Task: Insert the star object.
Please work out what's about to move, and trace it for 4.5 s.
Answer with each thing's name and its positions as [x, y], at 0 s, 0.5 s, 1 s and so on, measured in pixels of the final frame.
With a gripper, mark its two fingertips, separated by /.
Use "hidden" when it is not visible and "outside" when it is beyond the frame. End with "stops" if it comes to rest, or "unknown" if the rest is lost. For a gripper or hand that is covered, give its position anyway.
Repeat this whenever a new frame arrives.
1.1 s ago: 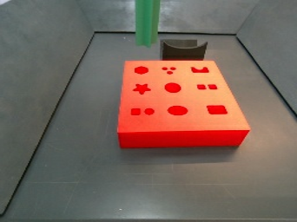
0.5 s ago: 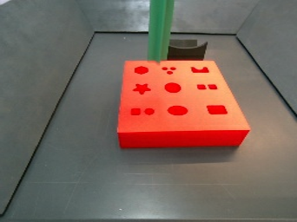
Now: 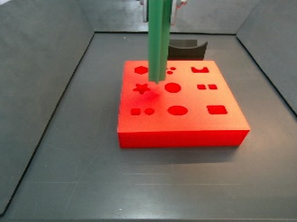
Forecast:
green star-shaped peg: [159, 39] [156, 41] [153, 44] [149, 46] [145, 48] [142, 52] [143, 58] [144, 64] [146, 72] [150, 79]
red block with shaped holes: [179, 103] [179, 103] [179, 103] [179, 103] [179, 103] [179, 103] [179, 103] [179, 103] [181, 104] [184, 106]
robot gripper: [146, 22]/[173, 25] [143, 24]/[169, 28] [141, 26]/[166, 32] [137, 28]/[162, 34] [133, 31]/[157, 36] [131, 34]/[155, 40] [132, 40]/[156, 46] [133, 46]/[157, 52] [136, 53]/[159, 59] [140, 61]/[162, 67]

